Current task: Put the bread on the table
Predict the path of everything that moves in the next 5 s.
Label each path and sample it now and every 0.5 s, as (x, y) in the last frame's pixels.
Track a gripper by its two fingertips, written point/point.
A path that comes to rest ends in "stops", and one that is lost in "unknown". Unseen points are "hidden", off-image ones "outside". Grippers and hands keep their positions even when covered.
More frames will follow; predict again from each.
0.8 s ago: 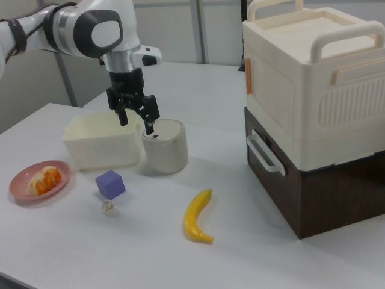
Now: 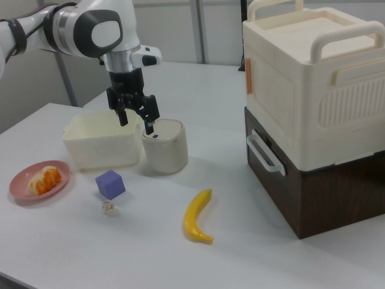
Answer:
bread roll: (45, 180) (45, 180) (45, 180) (45, 180) (45, 180) (45, 180) (45, 180) (45, 180) (45, 178) (45, 175) (61, 169)
gripper: (150, 133)/(127, 126) (150, 133)/(127, 126) (150, 133)/(127, 126) (144, 138)/(121, 130) (130, 148)/(107, 142) (118, 161)/(98, 155) (90, 156)/(70, 151) (67, 164)/(48, 160) (51, 178)/(33, 177) (53, 183)/(43, 183) (50, 167)/(48, 167)

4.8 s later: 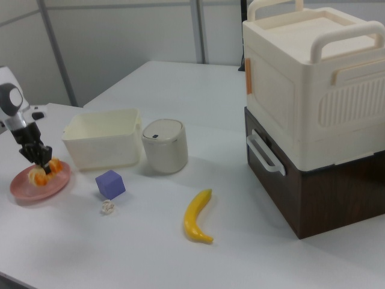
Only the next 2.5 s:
bread roll: (45, 172) (92, 164) (126, 166) (147, 176) (167, 186) (175, 188)
gripper: (49, 174)/(47, 174) (82, 165)/(77, 165) (148, 152)/(140, 154) (163, 141)/(140, 149) (147, 142)/(123, 139) (145, 134)/(122, 125)

